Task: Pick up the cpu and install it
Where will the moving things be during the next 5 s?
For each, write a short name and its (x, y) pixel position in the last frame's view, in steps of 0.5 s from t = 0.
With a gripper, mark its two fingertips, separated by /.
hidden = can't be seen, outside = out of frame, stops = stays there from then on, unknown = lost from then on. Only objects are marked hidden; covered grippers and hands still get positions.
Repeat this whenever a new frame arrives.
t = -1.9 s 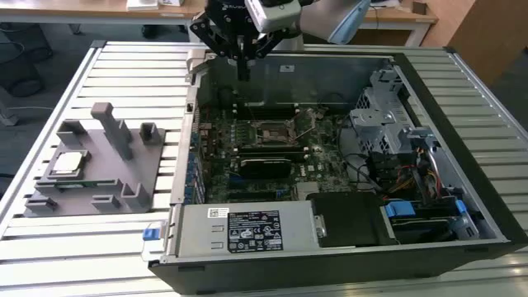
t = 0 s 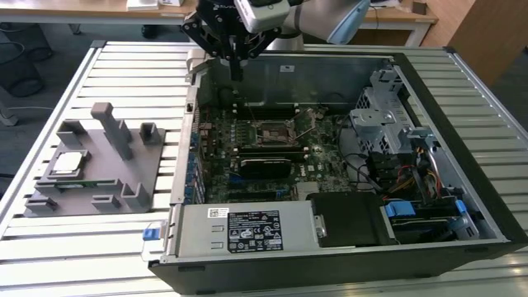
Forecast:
gripper: (237, 85)/(236, 85) (234, 85)/(234, 85) (231, 85)/(231, 85) (228, 85)/(228, 85) (225, 85)/(225, 85) (223, 86)/(222, 86) (220, 86)/(219, 86) (215, 86)/(215, 86) (206, 85)/(205, 85) (196, 85)/(196, 85) (189, 84)/(189, 84)

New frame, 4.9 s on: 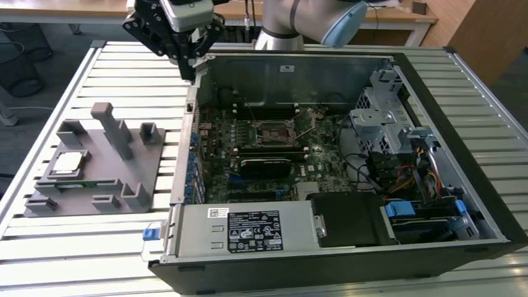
gripper: (190, 84)/(190, 84) (183, 84)/(183, 84) (176, 84)/(175, 84) (168, 84)/(168, 84) (161, 83)/(160, 83) (154, 83)/(153, 83) (147, 83)/(147, 83) (140, 84)/(139, 84) (131, 84)/(131, 84) (123, 84)/(122, 84) (112, 85)/(112, 85)

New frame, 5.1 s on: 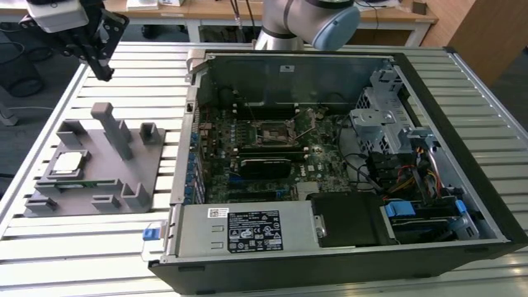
gripper: (110, 85)/(110, 85) (102, 88)/(101, 88) (93, 90)/(93, 90) (80, 91)/(79, 91) (68, 91)/(68, 91) (59, 93)/(59, 93) (53, 96)/(52, 96) (43, 97)/(43, 97) (36, 99)/(35, 99) (30, 100)/(30, 100) (25, 101)/(25, 101)

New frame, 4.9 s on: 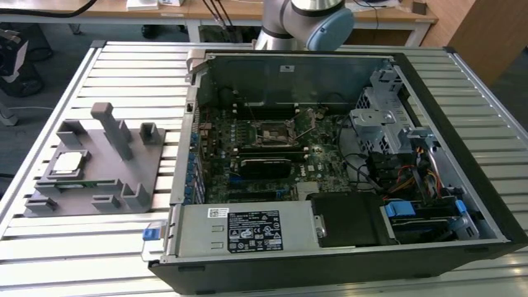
gripper: (26, 101)/(25, 101) (22, 102)/(22, 102) (21, 102)/(21, 102) (22, 104)/(22, 104) (24, 107)/(23, 107) (25, 109)/(24, 109) (28, 112)/(24, 111) (35, 113)/(19, 113) (42, 115)/(12, 114) (46, 116)/(8, 115) (46, 118)/(8, 116)

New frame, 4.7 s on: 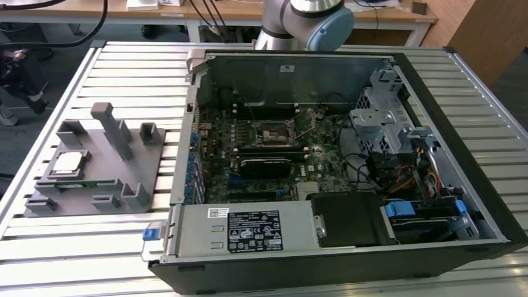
gripper: (46, 117)/(8, 115) (46, 119)/(8, 117) (45, 121)/(7, 118) (44, 123)/(5, 120) (43, 125)/(3, 122) (43, 129)/(4, 125) (43, 133)/(4, 129) (45, 134)/(6, 132) (52, 134)/(15, 133) (56, 135)/(20, 135) (59, 138)/(24, 138)

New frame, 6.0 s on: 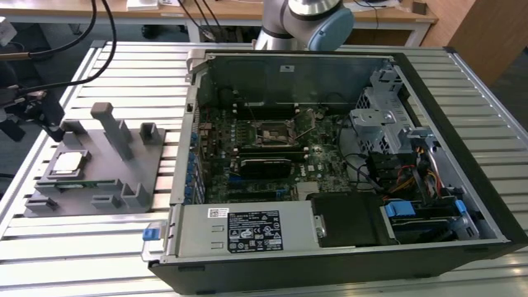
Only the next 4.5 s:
gripper: (64, 144)/(29, 144) (66, 146)/(32, 147) (67, 148)/(33, 148) (69, 150)/(35, 151) (72, 153)/(38, 154) (74, 156)/(41, 157) (76, 158)/(44, 159) (77, 159)/(45, 160) (79, 160)/(47, 161) (81, 162)/(49, 163)

